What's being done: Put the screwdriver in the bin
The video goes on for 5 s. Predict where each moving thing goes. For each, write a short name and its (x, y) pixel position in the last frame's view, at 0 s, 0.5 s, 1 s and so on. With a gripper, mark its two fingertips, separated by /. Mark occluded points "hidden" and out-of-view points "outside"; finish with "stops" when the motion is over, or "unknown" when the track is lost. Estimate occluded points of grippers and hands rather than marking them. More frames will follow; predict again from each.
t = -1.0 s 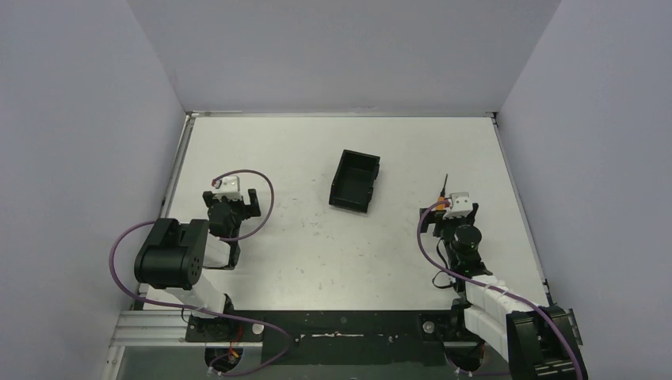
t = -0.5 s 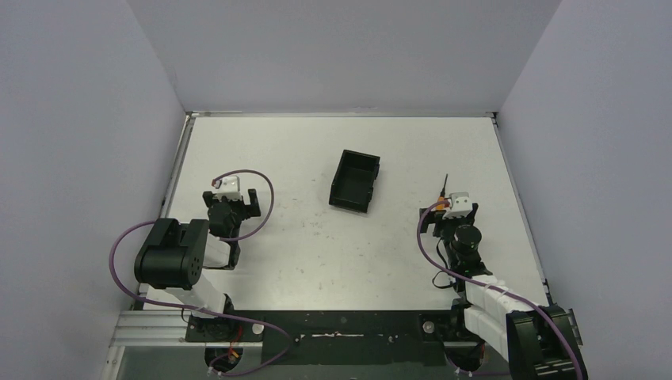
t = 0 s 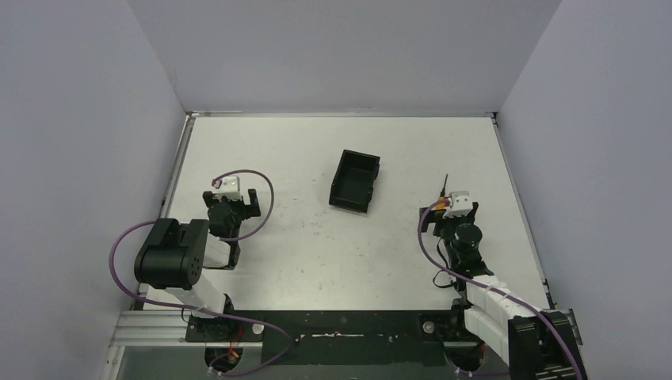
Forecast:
orange and black screwdriver: (442, 195) (442, 195) (442, 195) (442, 195) (442, 195) (442, 195) (444, 195) (447, 181) (446, 161) (419, 145) (377, 136)
right gripper: (423, 230)/(468, 229) (427, 192)/(476, 192) (426, 185)/(473, 189) (426, 187)/(471, 194) (426, 195)/(467, 201) (429, 199)/(457, 205) (439, 200)/(448, 201) (443, 188)/(452, 189) (440, 169)/(451, 170) (412, 154)/(423, 156) (372, 144)/(382, 146)

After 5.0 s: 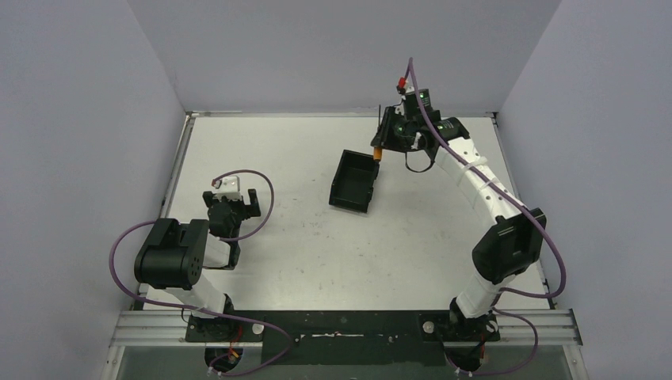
orange and black screwdriver: (378, 135) (359, 148) (357, 165) (355, 172) (353, 181) (355, 184) stops
right gripper: (373, 144)/(383, 146) (354, 156)/(365, 157) (353, 173)/(362, 173) (352, 179)/(361, 178) (349, 186)/(359, 185) (348, 186)/(363, 184) (346, 185)/(366, 184) (342, 179)/(371, 180) (337, 170)/(379, 172) (352, 159)/(398, 160) (401, 153)/(448, 153)

